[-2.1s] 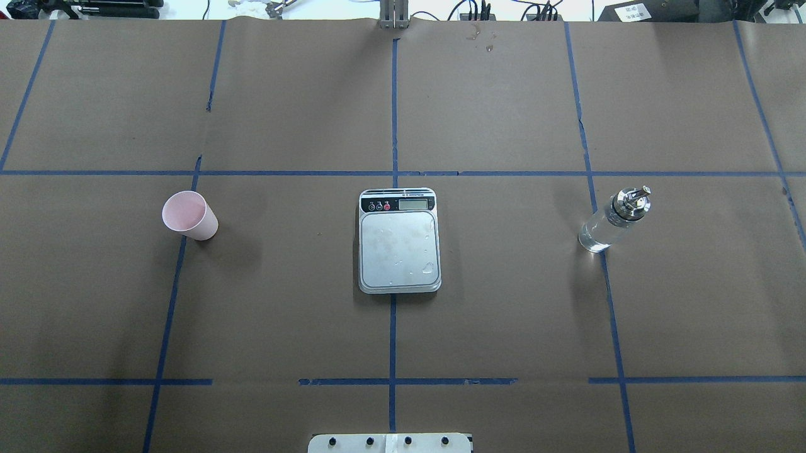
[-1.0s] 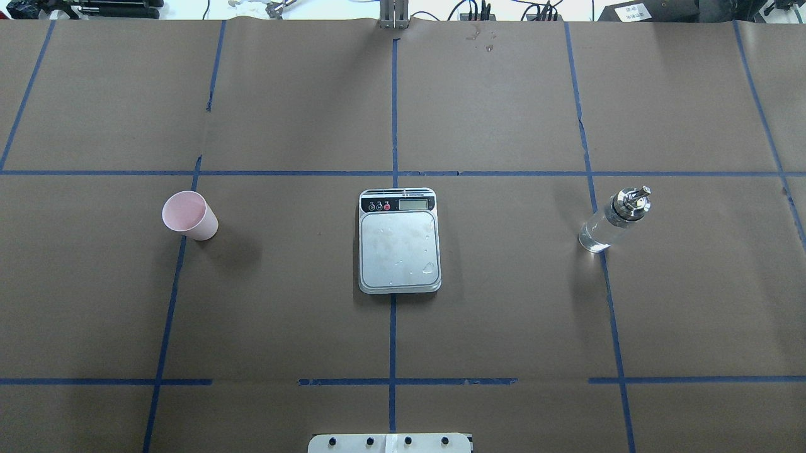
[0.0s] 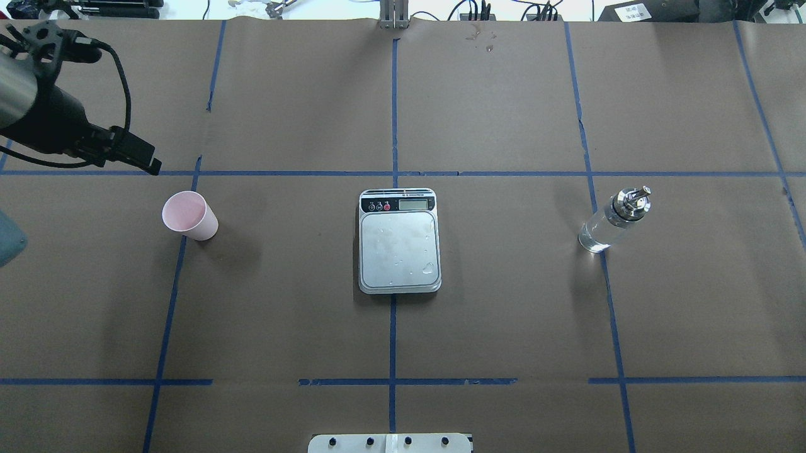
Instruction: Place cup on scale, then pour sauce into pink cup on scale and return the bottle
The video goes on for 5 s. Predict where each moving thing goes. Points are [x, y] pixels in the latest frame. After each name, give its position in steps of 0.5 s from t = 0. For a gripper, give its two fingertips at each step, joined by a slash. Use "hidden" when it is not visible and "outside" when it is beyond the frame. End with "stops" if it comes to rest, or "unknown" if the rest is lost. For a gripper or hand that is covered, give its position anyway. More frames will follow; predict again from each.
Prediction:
pink cup: [190, 215] [190, 215] [190, 215] [190, 215] [190, 215] [190, 215] [190, 215] [189, 212] [225, 188] [269, 169] [370, 199]
robot's left gripper: [106, 161]/[156, 169] [114, 172]/[165, 172] [123, 185]/[173, 180] [135, 201]/[183, 197] [143, 217]/[191, 215] [147, 224]/[189, 221] [162, 225]/[181, 224] [167, 217]/[169, 217] [187, 178]/[189, 178] [277, 182]/[279, 181] [352, 207]/[354, 206]
robot's right gripper: outside outside outside outside outside outside outside outside outside outside [782, 145]/outside

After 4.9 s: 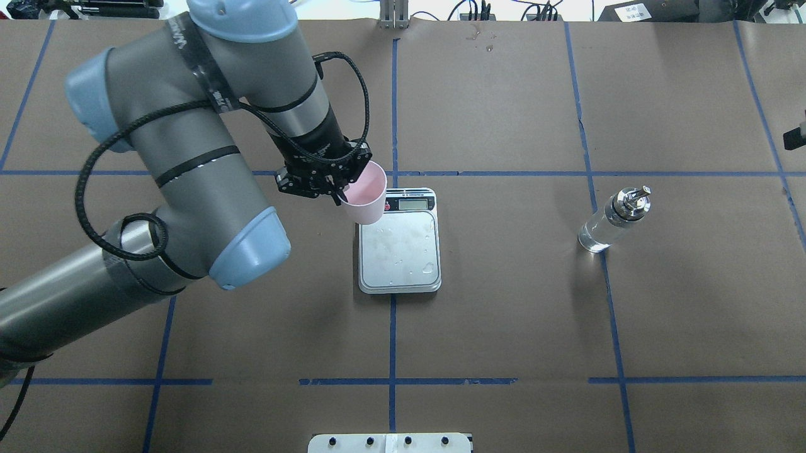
pink cup: [363, 193] [394, 220] [402, 231] stops
robot's left gripper: [338, 200]/[340, 199] [375, 226]/[376, 225] [384, 239]/[385, 238] [383, 240]/[386, 239] [366, 240]/[403, 226] [351, 215]/[400, 195] [333, 186]/[385, 165] [312, 175]/[366, 154] [262, 172]/[320, 155] [235, 176]/[295, 162] [204, 177]/[265, 168]
robot's right gripper: [787, 143]/outside [762, 158]/outside [736, 169]/[801, 178] [728, 175]/[793, 184] [717, 185]/[783, 194] [700, 215]/[768, 221] [687, 237]/[756, 241] [680, 248]/[741, 247] [649, 248]/[703, 244] [634, 250]/[688, 245] [618, 246]/[671, 242]

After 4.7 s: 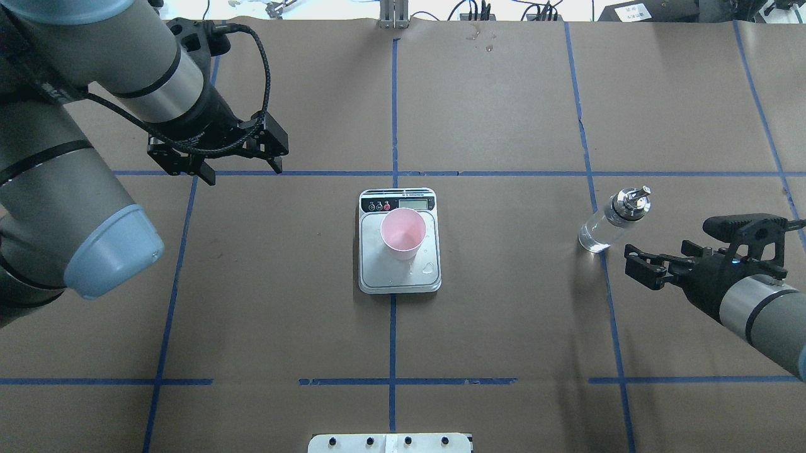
clear glass bottle with metal spout: [612, 221] [612, 221] [612, 221] [612, 221] [612, 221] [612, 221] [612, 221] [611, 220] [608, 216] [603, 203] [598, 180]
robot's left gripper: [218, 179]/[278, 168] [189, 173]/[251, 166] [178, 168]/[239, 161] [174, 168]/[235, 162] [173, 168]/[235, 162] [174, 168]/[235, 162] [174, 168]/[235, 162] [174, 169]/[235, 162] [174, 168]/[235, 162] [175, 168]/[236, 162] [166, 158]/[228, 153]
robot's right gripper: [628, 249]/[680, 245] [614, 242]/[666, 238] [597, 236]/[648, 233] [599, 239]/[649, 235] [600, 241]/[649, 236] [588, 232]/[637, 227] [588, 224]/[638, 218] [587, 215]/[637, 209] [582, 209]/[629, 204] [579, 196]/[614, 192] [577, 169]/[613, 161]

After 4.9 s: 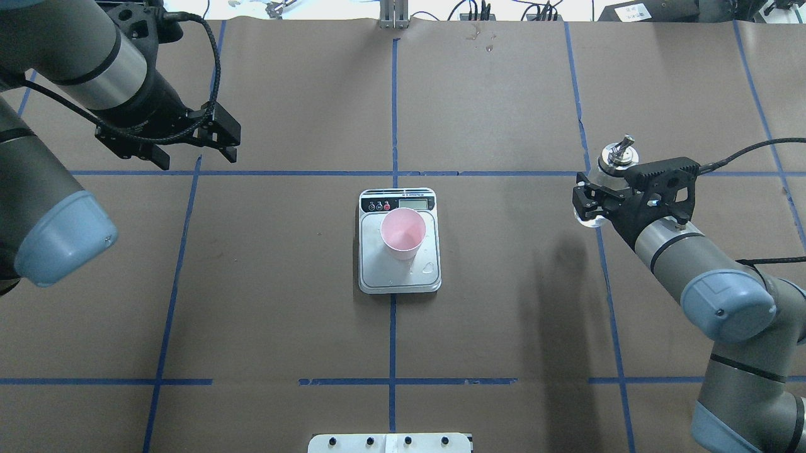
clear glass bottle with metal spout: [604, 184] [579, 168] [553, 153] [536, 150] [528, 162] [517, 178] [497, 201] [485, 203] [485, 197] [493, 190] [496, 186]
robot's left gripper: [171, 164]/[232, 157] [135, 132]/[197, 133] [34, 85]/[95, 102] outside outside outside outside outside outside stops
robot's right gripper: [580, 175]/[615, 169] [560, 148]/[598, 136] [541, 139]/[579, 120] [518, 150]/[553, 129] [515, 160]/[548, 138] [511, 169]/[543, 147] [488, 194]/[518, 174] [470, 198]/[497, 180] [470, 193]/[493, 174] [477, 186]/[494, 166] [483, 184]/[492, 165]

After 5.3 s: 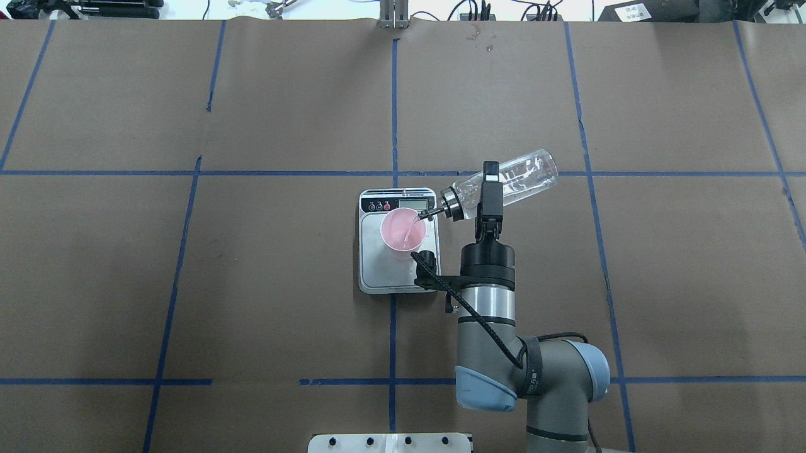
clear glass bottle with metal spout: [499, 184] [504, 181] [509, 179] [512, 177] [511, 179] [507, 183] [503, 187] [494, 191] [481, 191] [482, 189] [506, 188]
robot's right gripper: [487, 181]/[491, 162] [495, 177]/[494, 159] [503, 172]/[498, 156] [507, 172]/[499, 157] [506, 170]/[501, 155] [501, 175]/[503, 158] [490, 181]/[500, 162] [478, 185]/[498, 167] [463, 181]/[493, 164] [464, 177]/[501, 163] [488, 175]/[527, 166]

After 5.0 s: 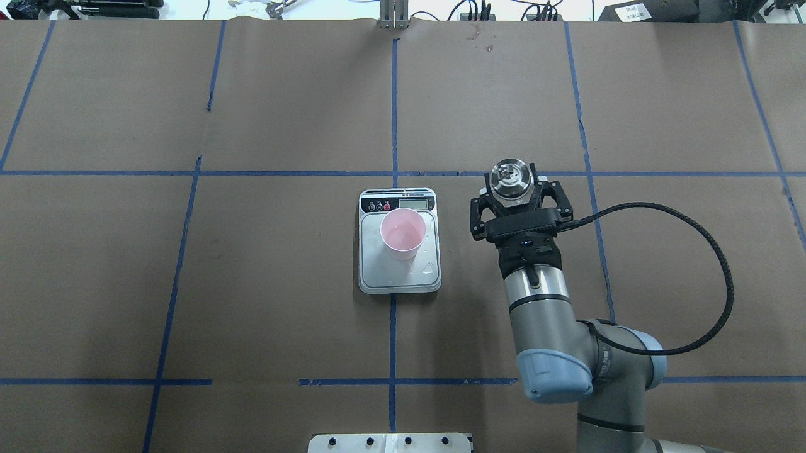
clear glass bottle with metal spout: [508, 187] [563, 169] [598, 169] [610, 175] [616, 183] [622, 190] [616, 195] [612, 199] [609, 201] stops
robot's right gripper: [490, 175]/[529, 166] [545, 157]/[583, 153] [584, 154]/[620, 156] [591, 165]/[626, 169] [605, 174]/[640, 178] [605, 177]/[639, 181] [600, 182]/[634, 186] [594, 186]/[628, 189] [594, 187]/[628, 190] [591, 187]/[631, 190] [587, 189]/[636, 193]

